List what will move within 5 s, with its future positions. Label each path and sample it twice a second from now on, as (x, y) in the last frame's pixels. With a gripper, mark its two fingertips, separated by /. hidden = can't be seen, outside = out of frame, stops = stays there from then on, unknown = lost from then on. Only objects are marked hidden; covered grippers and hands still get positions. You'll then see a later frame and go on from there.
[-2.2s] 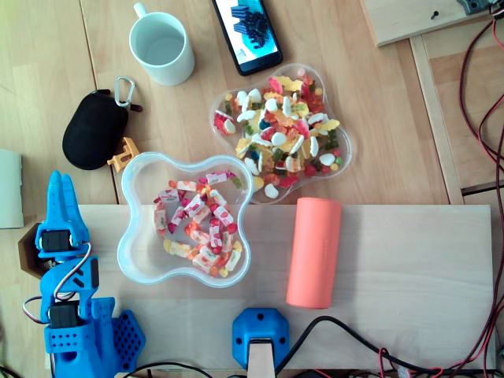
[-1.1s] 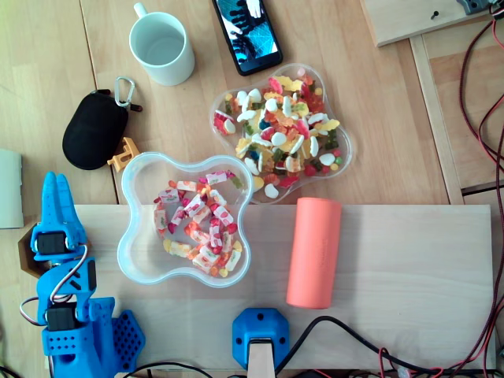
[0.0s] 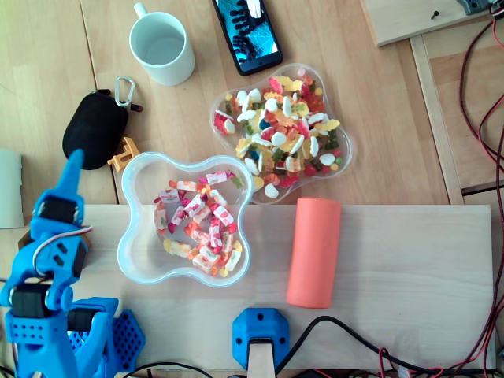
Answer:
gripper: (78, 161)/(80, 150) (127, 212)/(137, 199) (184, 220)/(190, 202) (172, 192)/(170, 174) (192, 206)/(189, 188) (188, 215)/(185, 197) (186, 222)/(184, 204) (191, 217)/(190, 200) (192, 217)/(190, 199) (192, 217)/(190, 199) (192, 217)/(191, 209)

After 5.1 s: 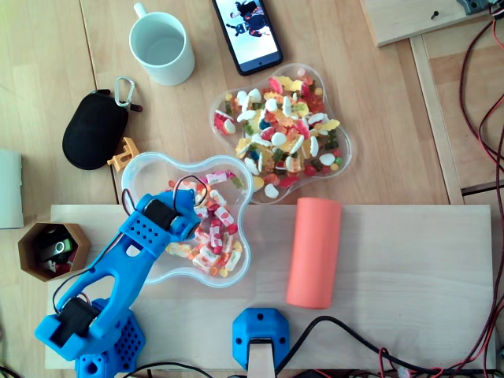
pink and white wrapped candy: (199, 212) (199, 212) (202, 206) (207, 179) (181, 138) (135, 78) (135, 39) (144, 33) (161, 41) (154, 42) (144, 40)
gripper: (192, 217)/(191, 209) (192, 217)/(191, 210) (194, 212)/(194, 205) (205, 190)/(205, 183) (173, 125)/(173, 119) (124, 75)/(123, 68) (127, 31)/(126, 26) (152, 35)/(151, 30) (155, 37)/(155, 32) (142, 38)/(141, 33) (135, 33)/(135, 28)

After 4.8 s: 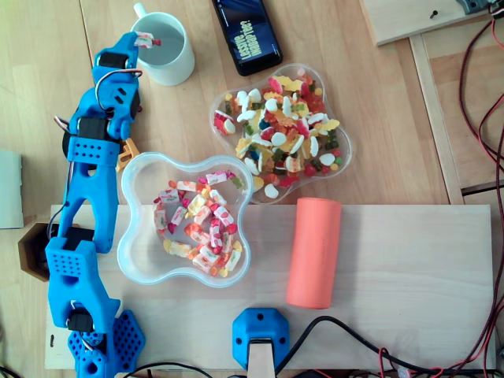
pink and white wrapped candy: (144, 40) (144, 39) (149, 40) (169, 46) (150, 42) (150, 42) (162, 57) stops
gripper: (136, 38)/(135, 32) (135, 35)/(134, 30) (144, 36)/(143, 31) (160, 42)/(160, 37) (141, 38)/(141, 33) (141, 38)/(141, 33) (142, 38)/(141, 24) (51, 57)/(45, 39) (12, 213)/(2, 202) (51, 271)/(44, 265) (88, 187)/(83, 179)

